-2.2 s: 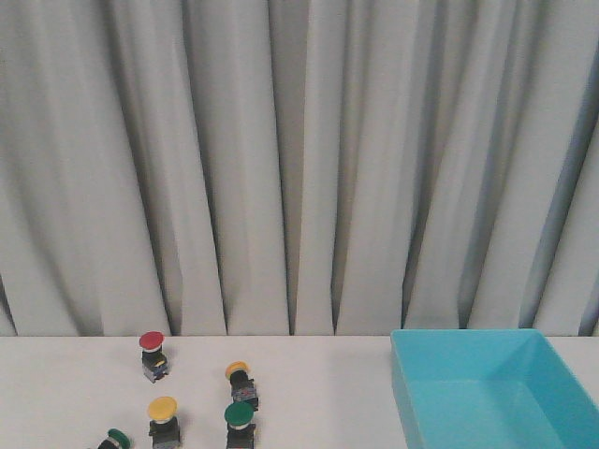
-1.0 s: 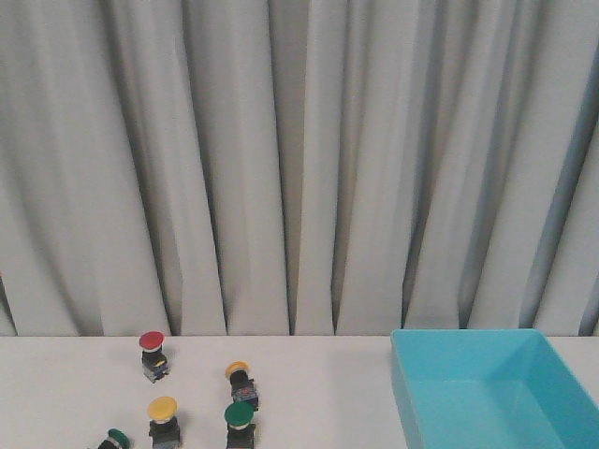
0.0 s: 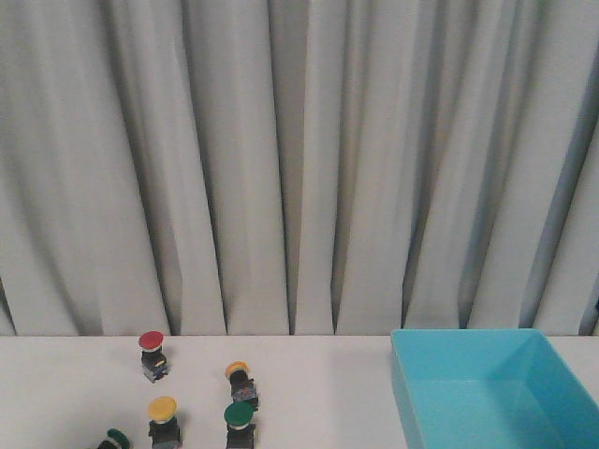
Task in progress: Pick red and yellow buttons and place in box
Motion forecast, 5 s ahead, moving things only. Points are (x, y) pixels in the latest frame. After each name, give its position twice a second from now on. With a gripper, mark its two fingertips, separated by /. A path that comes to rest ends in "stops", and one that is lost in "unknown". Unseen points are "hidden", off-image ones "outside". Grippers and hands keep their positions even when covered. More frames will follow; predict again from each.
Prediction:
robot's left gripper: outside outside outside/(41, 221) (88, 327)/(131, 335) (172, 385)/(205, 402) (171, 417)/(208, 433) (169, 447)/outside outside outside outside outside
robot's right gripper: outside outside (582, 305)/outside stops

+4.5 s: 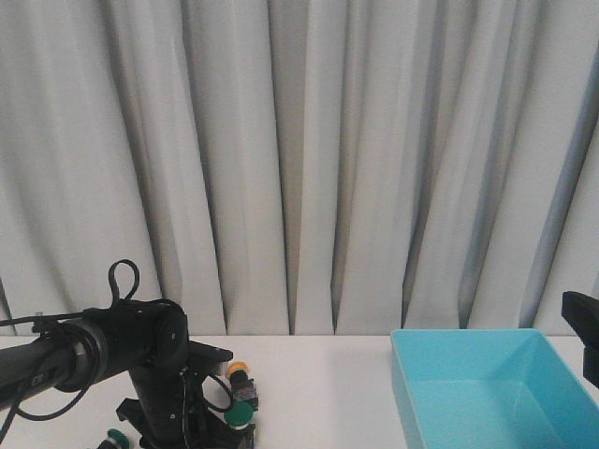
red push button: hidden hidden (251, 379) (354, 294) (360, 289) (365, 285) (367, 278) (371, 261) (369, 263) stops
robot's left gripper: outside outside (246, 356)/(266, 360) (343, 268)/(358, 263) (352, 262)/(366, 254) (352, 263)/(366, 253) (351, 261)/(366, 247) (358, 243)/(371, 226) (358, 245)/(372, 228) stops
robot's right gripper: (584, 307)/outside (584, 307)/outside (580, 288)/outside (487, 345)/(544, 305) (385, 373)/(417, 309) (388, 356)/(418, 290) (383, 304)/(415, 241) (375, 300)/(406, 238) (367, 301)/(390, 247) (372, 289)/(386, 254) (371, 288)/(385, 253)

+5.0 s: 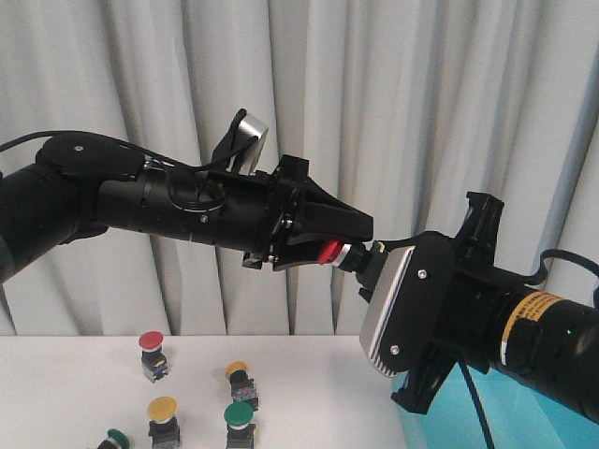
red push button: (366, 265) (366, 262) (507, 148) (527, 259) (483, 392) (468, 426) (464, 434) (460, 441) (456, 447) stops
robot's left gripper: (359, 247)/(372, 232) (357, 239)/(380, 223) (210, 108)/(224, 116) (40, 140)/(40, 140) (30, 187)/(30, 187) (31, 192)/(31, 192) (32, 192)/(32, 192) (32, 192)/(32, 192) (32, 192)/(32, 192) (32, 191)/(32, 191) (39, 169)/(39, 169)
robot's right gripper: (371, 289)/(385, 253) (371, 289)/(386, 253) (497, 180)/(532, 159) (517, 291)/(549, 284) (482, 420)/(509, 414) outside outside outside (463, 332)/(503, 327) outside outside

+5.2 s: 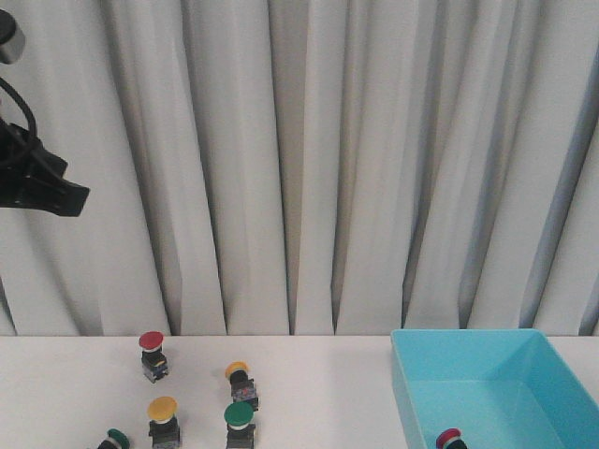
yellow push button: (164, 426) (164, 426) (164, 426) (164, 426) (164, 426) (164, 426) (164, 426) (164, 426) (164, 426) (167, 423) (188, 378)
robot's left gripper: (41, 166)/(51, 170) (101, 256)/(146, 275) (120, 352)/(155, 363) (130, 394)/(162, 404) (148, 375)/(185, 385) (148, 391)/(189, 402) (149, 402)/(189, 413) (151, 408)/(191, 419) (147, 411)/(184, 418) (164, 415)/(186, 419) (176, 354)/(198, 357)

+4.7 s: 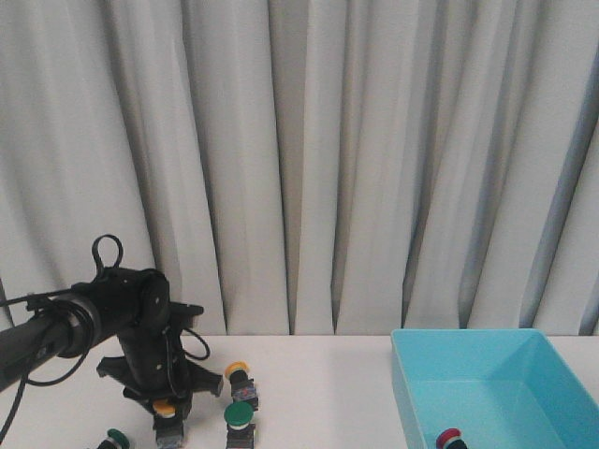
yellow push button: (168, 422) (200, 351) (233, 280) (265, 210) (289, 206) (313, 202) (331, 198) (332, 198) (332, 199) (336, 207) (417, 109)
robot's left gripper: (164, 409)/(186, 413) (179, 307)/(201, 309) (208, 208)/(231, 205) (248, 187)/(273, 185) (285, 176)/(310, 173) (305, 172)/(330, 161) (311, 178)/(335, 163) (312, 179)/(337, 164) (312, 178)/(338, 164) (310, 171)/(358, 153) (162, 30)/(185, 37)
robot's right gripper: outside outside outside (511, 203)/(524, 195) (367, 270)/(410, 204) (332, 252)/(371, 181) (331, 227)/(367, 167) (336, 216)/(361, 175) (336, 216)/(361, 175) (338, 228)/(362, 186) (404, 150)/(439, 101)

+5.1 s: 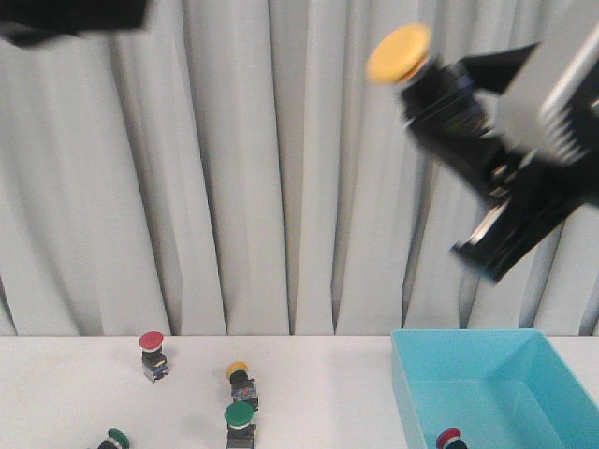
yellow push button: (434, 88) (499, 204) (533, 329) hidden hidden (517, 442) stops
robot's left gripper: outside outside (34, 135)/(34, 135) (34, 135)/(34, 135) (37, 119)/(37, 119) (37, 118)/(37, 118) (37, 118)/(37, 118) (38, 112)/(38, 112) (38, 112)/(38, 112) (40, 112)/(40, 112) outside
robot's right gripper: (437, 122)/(478, 74) (597, 149)/outside (531, 352)/(565, 346) (510, 430)/(541, 430) outside (505, 439)/(548, 441) (547, 253)/(596, 252) outside outside stops

